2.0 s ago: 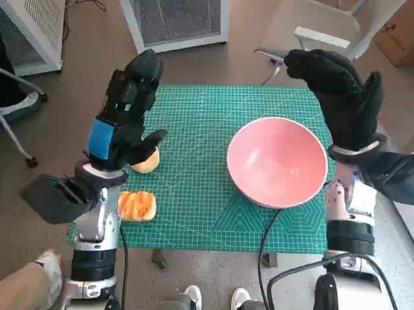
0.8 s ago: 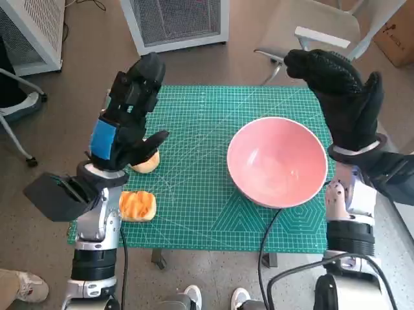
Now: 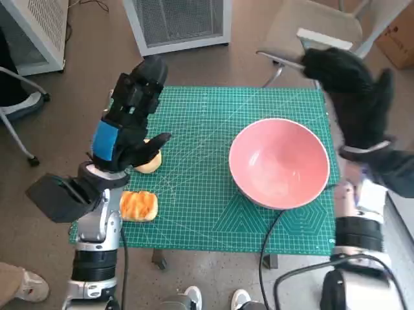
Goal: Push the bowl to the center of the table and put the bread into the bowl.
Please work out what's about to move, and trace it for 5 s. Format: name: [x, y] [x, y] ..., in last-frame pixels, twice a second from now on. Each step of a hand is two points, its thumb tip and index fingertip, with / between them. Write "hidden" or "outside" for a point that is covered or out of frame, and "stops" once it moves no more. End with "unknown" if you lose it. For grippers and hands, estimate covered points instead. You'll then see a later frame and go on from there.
left robot hand: [170, 135]/[158, 56] [168, 132]/[155, 55] [168, 133]/[153, 56] [167, 135]/[150, 58] [166, 134]/[148, 58] [165, 135]/[148, 59] [164, 135]/[147, 60] [164, 136]/[146, 61] stops
right robot hand: [387, 70]/[305, 55] [413, 65]/[346, 46] [411, 67]/[348, 58] [405, 72]/[346, 68] [400, 77]/[343, 74] [398, 79]/[342, 76] [393, 83]/[341, 83] [386, 93]/[338, 95] [379, 101]/[333, 104] [373, 108]/[329, 112] [365, 111]/[323, 116]

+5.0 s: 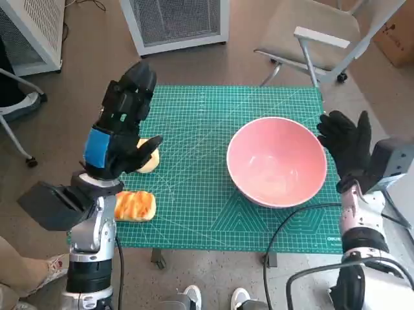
pink bowl: [277, 163] [277, 163] [276, 162] [267, 162] [250, 161] [241, 163] [234, 164] [227, 165] [223, 166] stops
left robot hand: [161, 138]/[143, 62] [158, 139]/[140, 62] [156, 140]/[138, 62] [154, 141]/[135, 63] [150, 144]/[130, 65] [148, 145]/[126, 66] [146, 145]/[122, 65] [143, 144]/[119, 66] [142, 143]/[117, 67] [140, 142]/[115, 66] [138, 138]/[112, 61]
right robot hand: [365, 111]/[323, 116] [357, 113]/[316, 118] [347, 113]/[309, 119] [335, 110]/[297, 117] [320, 101]/[279, 108] [307, 99]/[268, 107] [298, 98]/[259, 107] [289, 95]/[251, 105] [283, 94]/[245, 105] [290, 87]/[251, 98] [319, 56]/[263, 57]

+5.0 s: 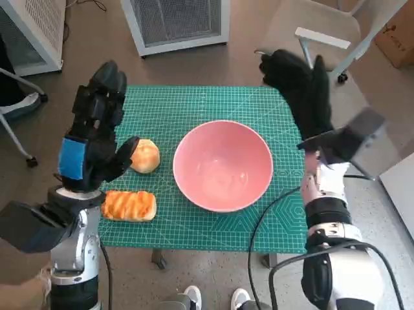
left robot hand: [138, 138]/[112, 61] [139, 134]/[116, 56] [140, 144]/[121, 64] [140, 177]/[134, 101] [138, 195]/[136, 125] [136, 213]/[137, 150] [135, 224]/[141, 167] [138, 225]/[147, 173] [138, 224]/[151, 177] [137, 222]/[149, 180] [135, 219]/[147, 182]
right robot hand: [319, 56]/[263, 57] [354, 53]/[273, 40] [366, 67]/[272, 49] [362, 68]/[267, 51] [356, 67]/[263, 52] [349, 66]/[258, 54] [346, 66]/[255, 54] [347, 66]/[255, 54] stops

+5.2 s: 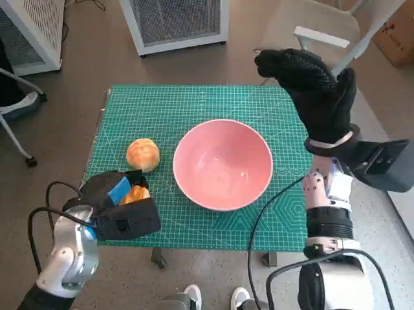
long ridged bread: [125, 200] [122, 189] [129, 161] [166, 143] [201, 134] [220, 135] [223, 143] [223, 152] [223, 168] [224, 183] [223, 179]
left robot hand: [135, 218]/[146, 183] [132, 208]/[147, 173] [139, 183]/[157, 141] [172, 165]/[196, 121] [203, 155]/[231, 115] [220, 156]/[250, 120] [223, 162]/[252, 131] [222, 164]/[251, 131] [223, 164]/[254, 123] [223, 164]/[256, 114] [208, 161]/[241, 106]
right robot hand: [349, 68]/[257, 57] [347, 71]/[256, 60] [347, 72]/[256, 61] [355, 69]/[262, 56] [361, 69]/[267, 55] [365, 74]/[271, 58] [369, 78]/[274, 62] [369, 79]/[275, 62] [367, 79]/[275, 63] [365, 79]/[274, 64] [362, 79]/[272, 64]

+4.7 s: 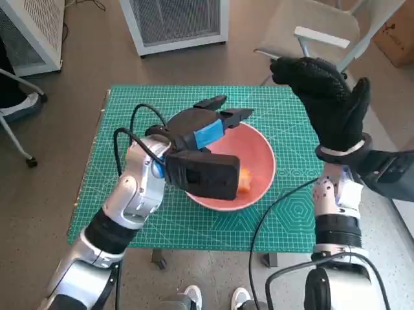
left robot hand: [220, 162]/[252, 111] [200, 160]/[233, 103] [177, 158]/[203, 94] [148, 154]/[157, 82] [139, 157]/[145, 89] [136, 161]/[142, 100] [135, 166]/[142, 112] [143, 168]/[152, 118] [149, 170]/[159, 123] [151, 171]/[161, 125] [149, 172]/[159, 129]
right robot hand: [364, 79]/[273, 63] [361, 78]/[271, 64] [359, 77]/[269, 63] [360, 74]/[269, 61] [360, 74]/[268, 61] [359, 74]/[267, 61] [360, 74]/[267, 60] [363, 74]/[270, 60] [365, 73]/[272, 59] [367, 73]/[273, 59] [370, 72]/[274, 59]

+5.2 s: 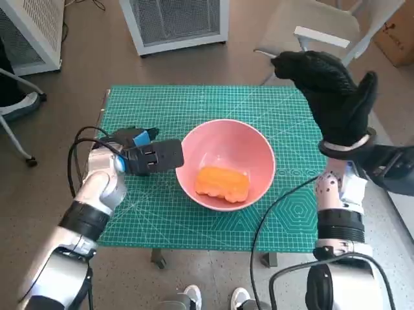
round bread bun: hidden hidden [144, 155] [142, 146] [145, 135] [162, 125] [194, 134] [224, 147] [234, 154] [235, 156] [246, 153]
left robot hand: [148, 173]/[158, 131] [148, 172]/[157, 136] [148, 170]/[158, 142] [146, 162]/[156, 134] [147, 151]/[161, 122] [157, 142]/[179, 107] [185, 151]/[211, 117] [214, 162]/[245, 132] [222, 168]/[256, 140] [221, 171]/[260, 138] [215, 170]/[252, 123]
right robot hand: [372, 72]/[274, 59] [371, 74]/[274, 61] [371, 77]/[276, 63] [369, 77]/[275, 63] [370, 77]/[275, 63] [368, 79]/[274, 65] [366, 80]/[273, 67] [369, 79]/[274, 65] [372, 79]/[277, 66] [375, 79]/[279, 67] [375, 80]/[281, 65]

